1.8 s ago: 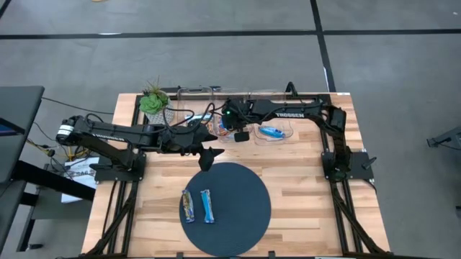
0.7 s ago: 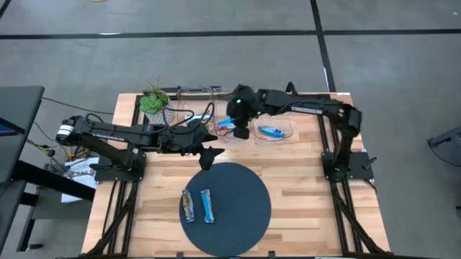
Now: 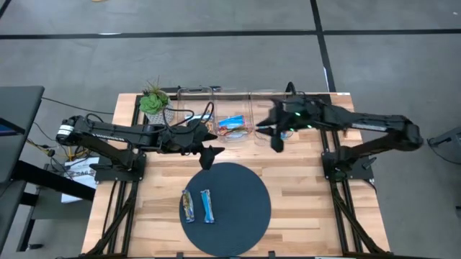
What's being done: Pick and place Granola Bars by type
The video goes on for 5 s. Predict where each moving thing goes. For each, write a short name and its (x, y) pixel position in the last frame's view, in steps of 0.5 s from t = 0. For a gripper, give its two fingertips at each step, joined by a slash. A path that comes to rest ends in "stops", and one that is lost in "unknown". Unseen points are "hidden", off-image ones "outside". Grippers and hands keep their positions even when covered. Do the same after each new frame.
robot's left gripper: (218, 137)/(225, 148) (218, 137)/(225, 148) (218, 137)/(225, 148) (217, 138)/(224, 149) (216, 138)/(223, 149) (216, 139)/(223, 149) (216, 139)/(223, 149) (214, 151)/(221, 160) (195, 179)/(203, 185) (187, 194)/(197, 198) (179, 207)/(191, 210)
robot's right gripper: (256, 131)/(256, 126) (280, 134)/(280, 130) (291, 137)/(291, 134) (294, 141)/(294, 140) (293, 143)/(293, 143) (292, 144)/(292, 144) (291, 145)/(291, 145) (288, 148)/(288, 148) stops

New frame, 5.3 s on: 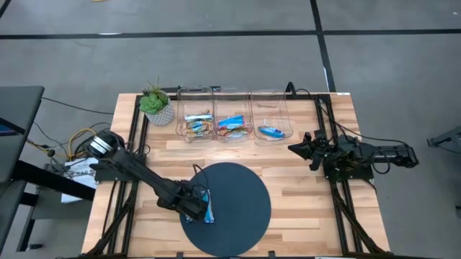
brown and blue granola bar: (188, 206) (188, 206) (189, 206) (195, 199) (202, 190) hidden hidden hidden (265, 128) (267, 128) (268, 130)
robot's left gripper: (180, 207)/(192, 210) (183, 208)/(195, 210) (186, 210)/(193, 212) (190, 208)/(194, 210) (212, 180)/(216, 182) (238, 149)/(242, 152) (261, 135)/(264, 138) (262, 132)/(265, 135) (266, 132)/(268, 134) (268, 132)/(270, 135) (269, 135)/(271, 138)
robot's right gripper: (288, 148)/(288, 148) (288, 148)/(288, 148) (287, 149)/(287, 149) (287, 149)/(287, 149) (287, 149)/(287, 149) (287, 149)/(287, 149) (287, 149)/(287, 149) (287, 146)/(287, 146) (291, 138)/(291, 138) (286, 134)/(286, 134) (282, 126)/(282, 126)

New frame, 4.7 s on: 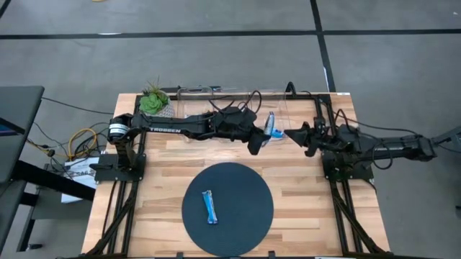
brown and blue granola bar: (268, 129) (269, 130) (269, 130) (268, 130) (267, 131) (267, 131) (269, 128) (277, 115) (276, 117) (274, 127) (273, 129)
robot's left gripper: (269, 134)/(270, 137) (269, 135)/(271, 138) (269, 135)/(271, 138) (269, 135)/(271, 138) (268, 135)/(270, 138) (266, 134)/(269, 139) (256, 138)/(263, 145) (252, 140)/(259, 147) stops
robot's right gripper: (284, 132)/(284, 132) (282, 125)/(282, 125) (276, 131)/(275, 128) (270, 133)/(269, 129) (262, 129)/(261, 127) (261, 129)/(261, 128) (263, 127)/(264, 126) (272, 115)/(273, 114) (272, 118)/(273, 117) (272, 129)/(272, 128) (271, 130)/(273, 127)

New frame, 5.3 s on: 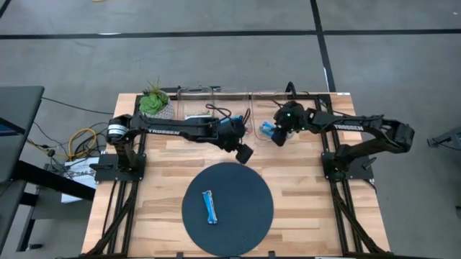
robot's left gripper: (242, 146)/(250, 152) (217, 161)/(226, 169) (203, 182)/(215, 186) (201, 199)/(213, 201) (203, 216)/(215, 217) (206, 209)/(219, 210) (204, 207)/(216, 207) (204, 211)/(216, 212) (207, 211)/(213, 211) (205, 211)/(213, 212) (204, 208)/(216, 211)
robot's right gripper: (271, 130)/(274, 125) (272, 119)/(276, 115) (272, 127)/(275, 124) (270, 140)/(271, 135) (275, 165)/(272, 159) stops

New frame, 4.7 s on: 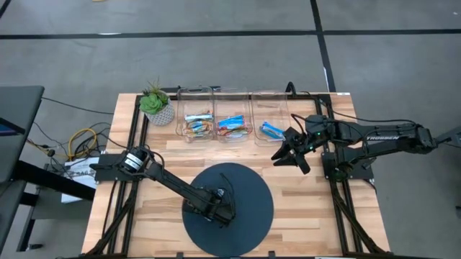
blue granola bar: (215, 204) (215, 204) (215, 204) (215, 204) (214, 204) (213, 205) (213, 205) (214, 204) hidden (252, 133) (257, 132)
robot's left gripper: (204, 210)/(215, 213) (204, 204)/(216, 207) (205, 205)/(217, 208) (208, 206)/(216, 208) (209, 208)/(214, 210) (209, 208)/(214, 210) (210, 208)/(214, 210) (212, 207)/(212, 207) (229, 173)/(229, 173) (241, 148)/(241, 148) (264, 135)/(264, 135)
robot's right gripper: (274, 164)/(272, 160) (274, 164)/(272, 160) (274, 164)/(272, 160) (274, 164)/(272, 160) (274, 164)/(272, 160) (274, 164)/(272, 160) (274, 164)/(272, 160) (274, 164)/(272, 160) (267, 160)/(267, 157) (262, 138)/(262, 135) (262, 134)/(261, 130)

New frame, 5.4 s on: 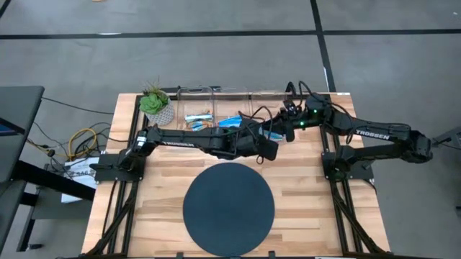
blue granola bar: (263, 131) (259, 126) hidden (271, 119) (269, 125) (269, 127) (271, 128) stops
robot's left gripper: (265, 137)/(265, 137) (255, 132)/(255, 132) (271, 119)/(271, 119) (274, 126)/(274, 126) (271, 129)/(271, 130) (269, 127)/(270, 132) (268, 126)/(271, 132) (272, 126)/(275, 133) (275, 133)/(278, 139) (276, 137)/(279, 143) (274, 141)/(278, 147)
robot's right gripper: (262, 128)/(262, 125) (268, 114)/(269, 112) (276, 104)/(277, 102) (278, 101)/(279, 99) (278, 100)/(280, 99) (278, 100)/(280, 99) (279, 104)/(280, 102) (292, 112)/(292, 109) (314, 117)/(315, 113) (324, 122)/(325, 118) (313, 126)/(314, 121)

